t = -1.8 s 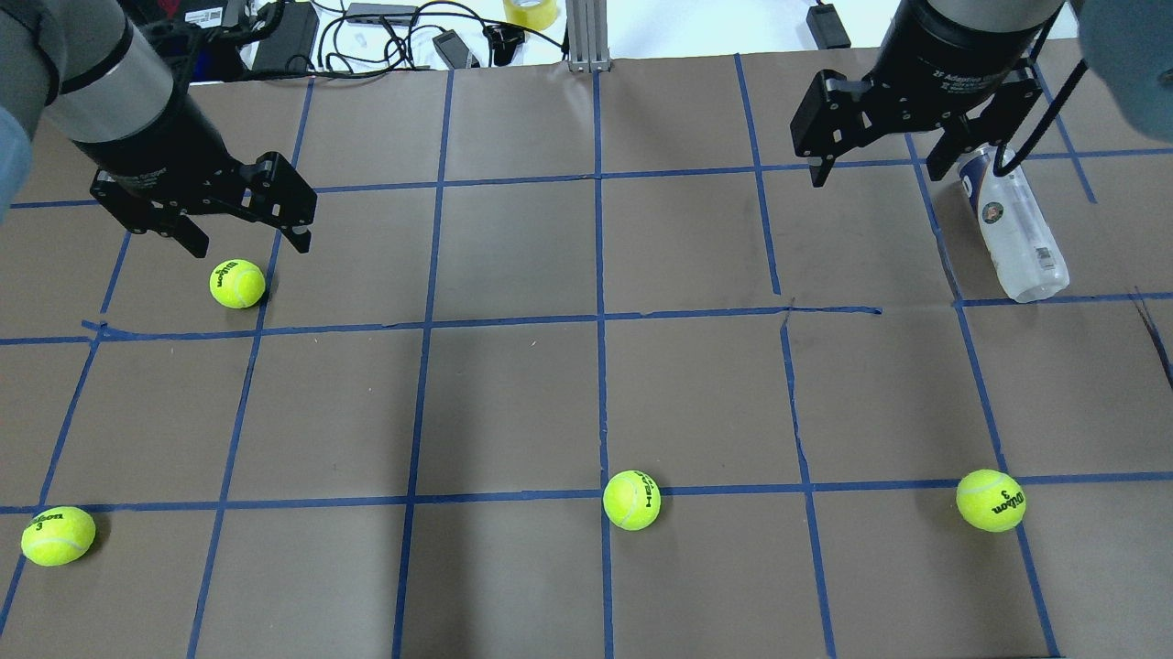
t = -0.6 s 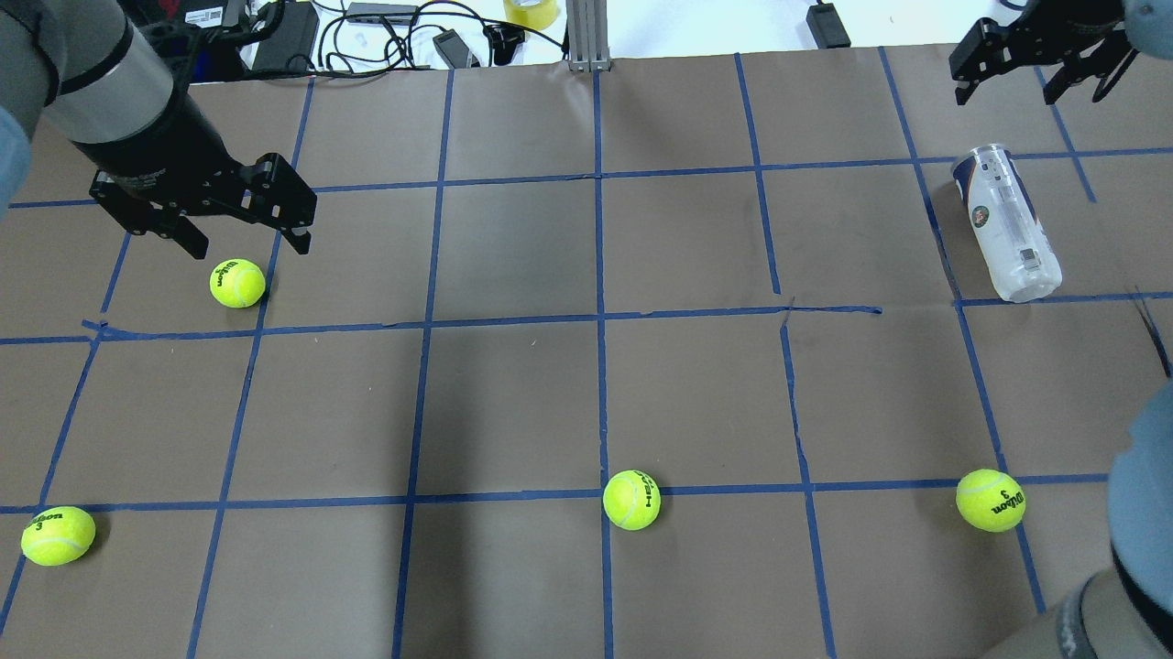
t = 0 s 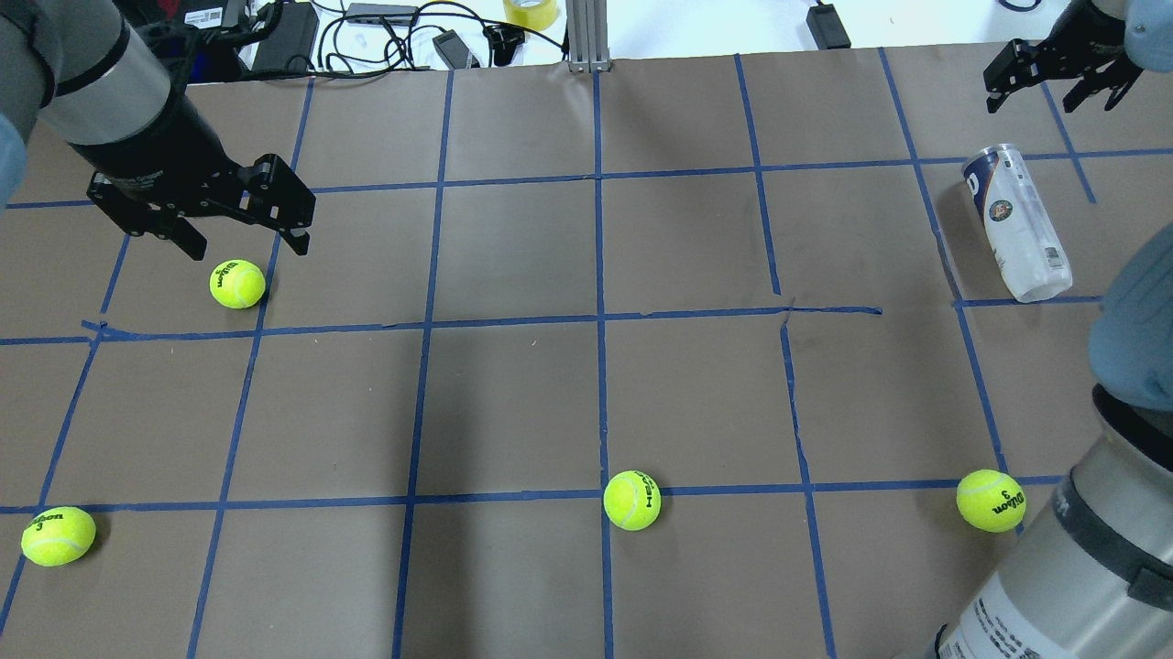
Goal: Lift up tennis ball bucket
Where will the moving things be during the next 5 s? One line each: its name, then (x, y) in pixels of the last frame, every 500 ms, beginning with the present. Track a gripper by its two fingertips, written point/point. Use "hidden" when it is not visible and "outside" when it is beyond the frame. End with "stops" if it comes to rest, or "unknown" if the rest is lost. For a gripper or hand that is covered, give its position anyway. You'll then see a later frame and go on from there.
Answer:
white and blue tennis ball can: (1017, 223) (1021, 225) (1024, 227) (1018, 227) (1021, 227) (1021, 227) (1021, 227) (1021, 227) (1026, 225) (1021, 209) (943, 193)
robot's left gripper: (205, 251)/(300, 246) (205, 251)/(300, 246) (204, 251)/(300, 247) (204, 250)/(300, 245) (194, 241)/(290, 235) (189, 241)/(286, 235) (189, 241)/(286, 236) (184, 243)/(282, 238) (165, 245)/(265, 244) (196, 242)/(292, 236) (191, 238)/(288, 232)
robot's right gripper: (987, 109)/(1055, 108) (958, 145)/(1017, 144) (972, 146)/(1034, 143) (988, 137)/(1052, 133) (976, 145)/(1037, 140) (971, 164)/(1032, 157) (969, 167)/(1029, 162) (973, 174)/(1033, 169) (976, 178)/(1028, 174) (982, 158)/(1035, 152) (856, 151)/(906, 130)

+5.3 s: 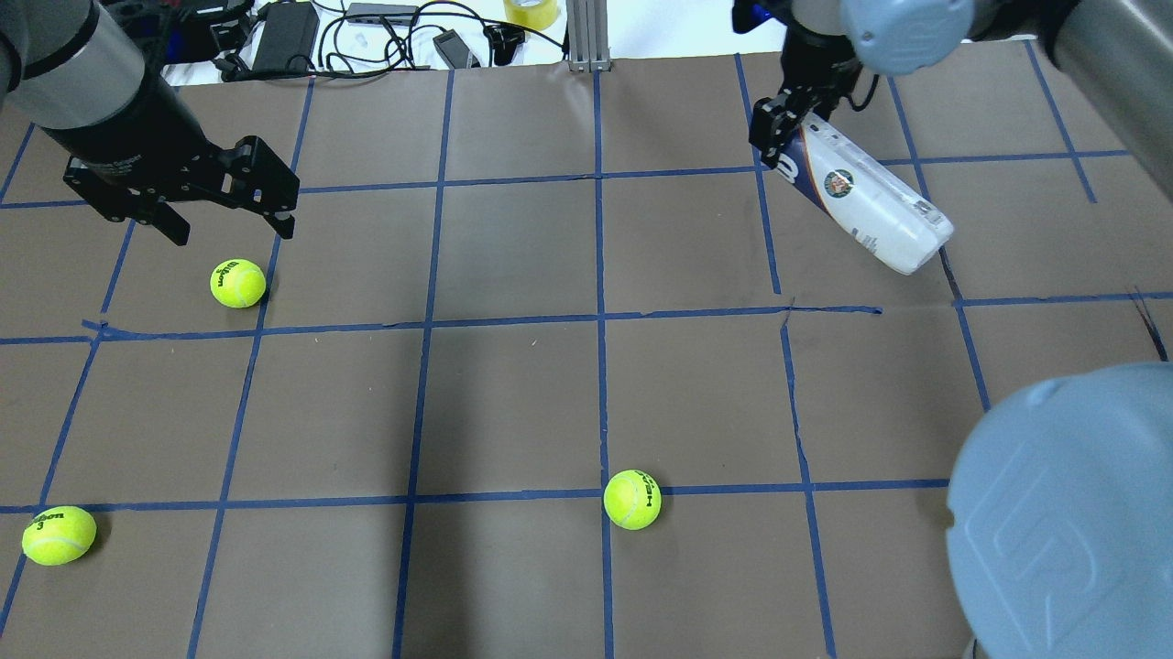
white and blue tennis ball can: (863, 194) (716, 221) (622, 244) (571, 257) (557, 262) stops
robot's left gripper: (188, 236)/(285, 230) (177, 235)/(275, 227) (160, 233)/(259, 225) (157, 234)/(256, 226) (157, 234)/(257, 227) (159, 235)/(258, 228) (167, 236)/(264, 229) (248, 230)/(328, 216) (350, 219)/(410, 195) (410, 235)/(458, 208) (454, 250)/(496, 221)
robot's right gripper: (771, 162)/(813, 132) (624, 215)/(646, 170) (539, 264)/(545, 213) (491, 283)/(491, 232) (503, 278)/(503, 216) (531, 237)/(535, 173) (608, 179)/(626, 114) (730, 161)/(766, 96) (779, 166)/(840, 104) (793, 146)/(882, 103) (790, 128)/(893, 112)

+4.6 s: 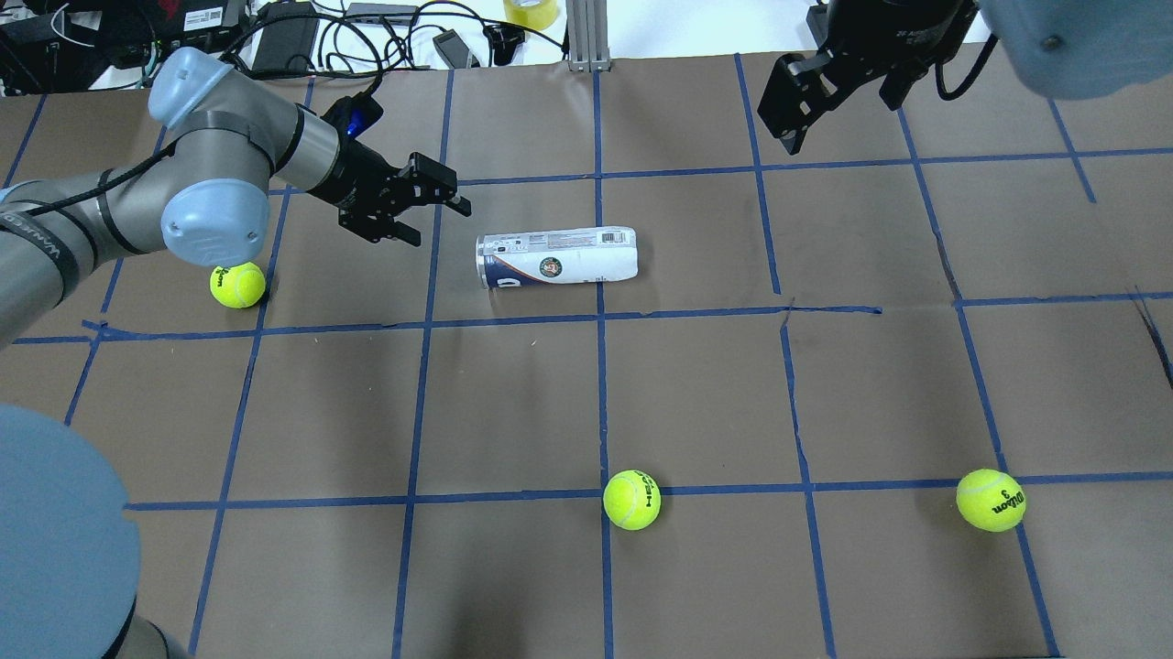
white and blue tennis ball can: (557, 258) (557, 258) (560, 257) (553, 238) (504, 175) (457, 155) (423, 176) (462, 187) (477, 193) stops
robot's left gripper: (417, 237)/(464, 209) (461, 252)/(502, 224) (492, 264)/(531, 239) (510, 243)/(528, 227) (492, 131)/(494, 128) (446, 124)/(449, 123) (438, 151)/(441, 151) (478, 162)/(481, 163) (489, 172)/(492, 172) (500, 174)/(504, 175) (473, 156)/(525, 174)
robot's right gripper: (791, 143)/(883, 104) (793, 126)/(896, 112) (820, 122)/(928, 120) (823, 120)/(933, 126) (829, 116)/(938, 123) (837, 113)/(946, 121) (836, 119)/(945, 127) (834, 118)/(942, 126) (831, 125)/(939, 132) stops

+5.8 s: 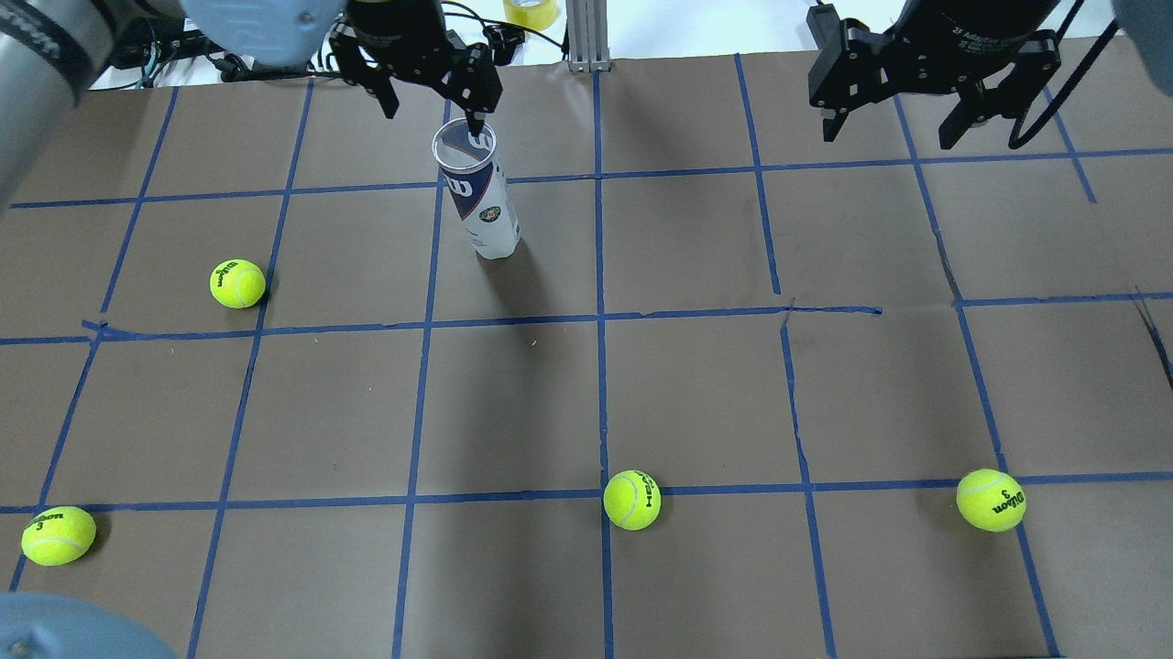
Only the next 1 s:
robot's left gripper: (349, 103)/(433, 116) (231, 130)/(324, 130) (200, 179)/(294, 170)

